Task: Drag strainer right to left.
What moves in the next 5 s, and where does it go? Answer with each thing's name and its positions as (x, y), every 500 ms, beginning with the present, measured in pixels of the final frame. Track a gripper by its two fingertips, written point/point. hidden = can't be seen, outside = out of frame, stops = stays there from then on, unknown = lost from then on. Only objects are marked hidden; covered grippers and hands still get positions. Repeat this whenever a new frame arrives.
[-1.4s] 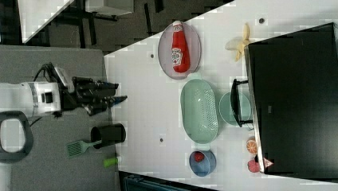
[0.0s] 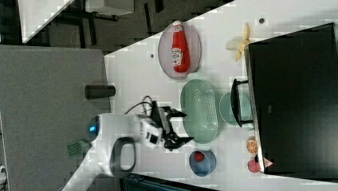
green oval strainer: (199, 111) (199, 111) (198, 111) (193, 113) (184, 115) (175, 117) (167, 117) (159, 117) (151, 116) (145, 117) (142, 118)
black robot gripper: (187, 115)/(194, 138) (196, 103)/(201, 124) (198, 102)/(203, 123) (193, 103)/(196, 123) (182, 105)/(185, 124) (172, 106)/(175, 125) (164, 107)/(167, 125) (157, 107)/(159, 125) (149, 106)/(151, 123) (143, 107)/(144, 124) (140, 111)/(143, 128)

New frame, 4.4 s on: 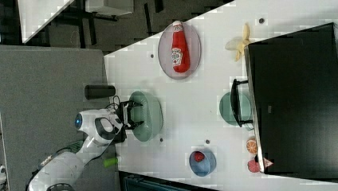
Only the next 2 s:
black robot gripper: (143, 105)/(144, 122) (143, 112)/(144, 129) (128, 104)/(136, 125) (114, 97)/(128, 122) (101, 90)/(121, 120)

